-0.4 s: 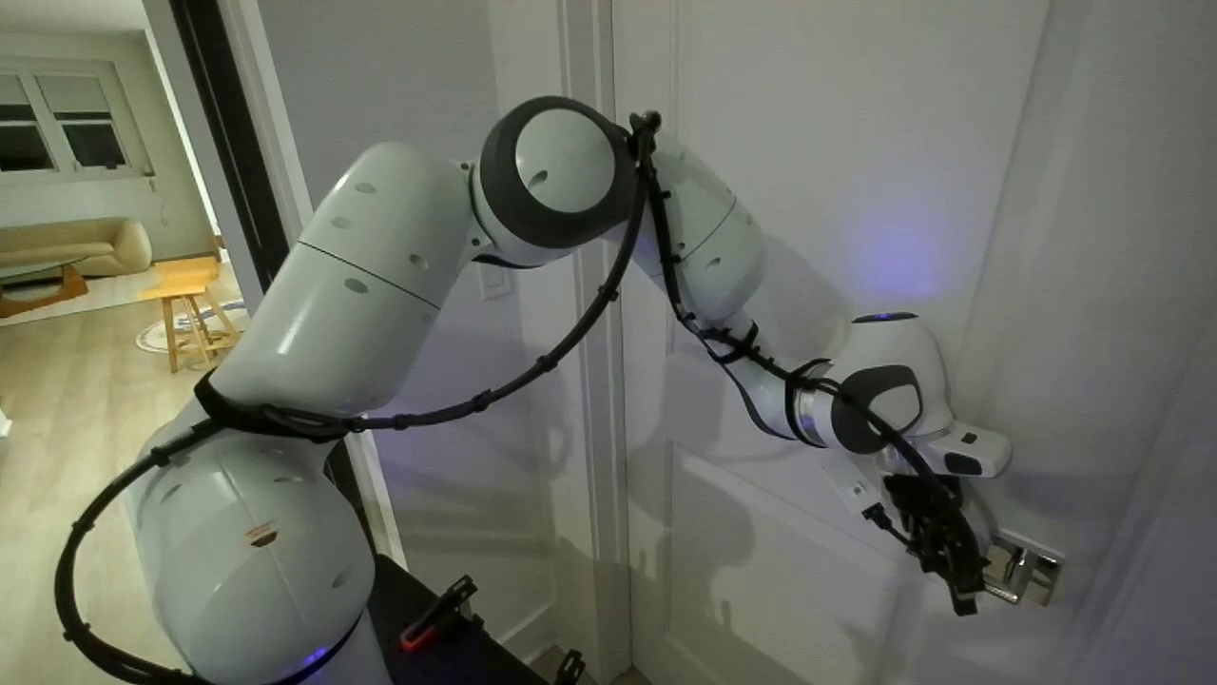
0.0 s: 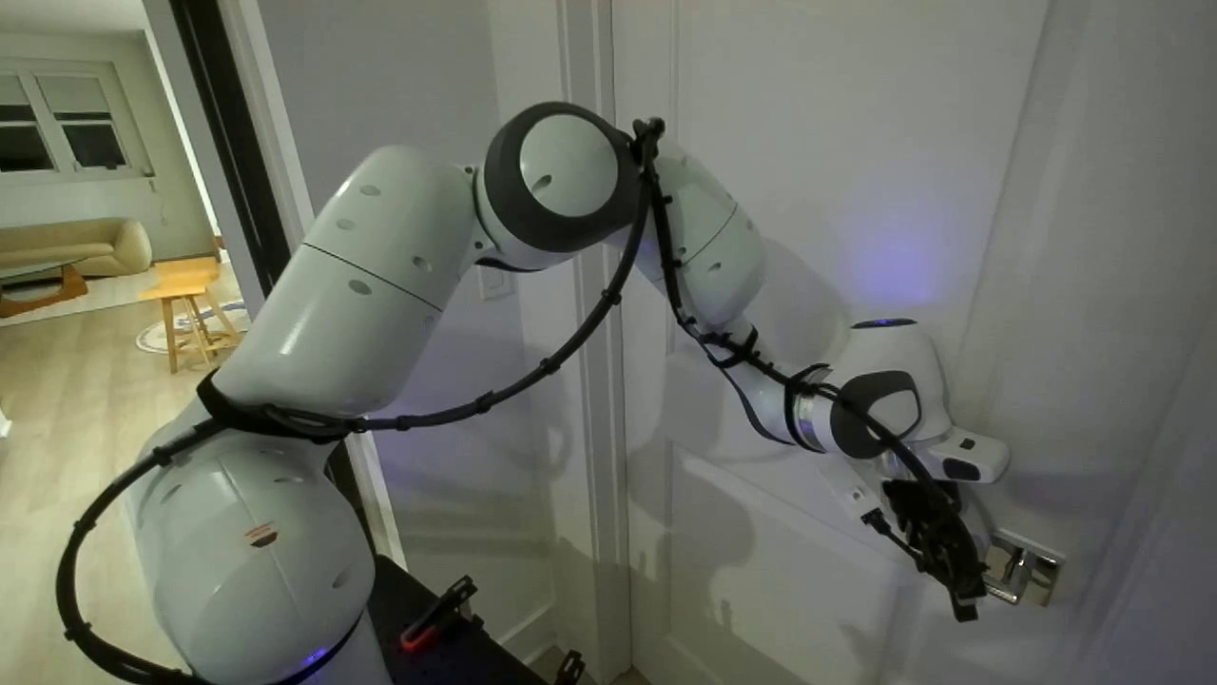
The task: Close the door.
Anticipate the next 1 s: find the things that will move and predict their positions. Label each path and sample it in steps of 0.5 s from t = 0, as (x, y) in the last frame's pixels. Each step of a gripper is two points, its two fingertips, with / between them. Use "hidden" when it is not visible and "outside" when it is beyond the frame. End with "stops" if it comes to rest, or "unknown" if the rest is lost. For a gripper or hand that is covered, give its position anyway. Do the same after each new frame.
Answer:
gripper: (967, 615)/(927, 570) (968, 614)/(928, 569) (980, 525)/(933, 475)

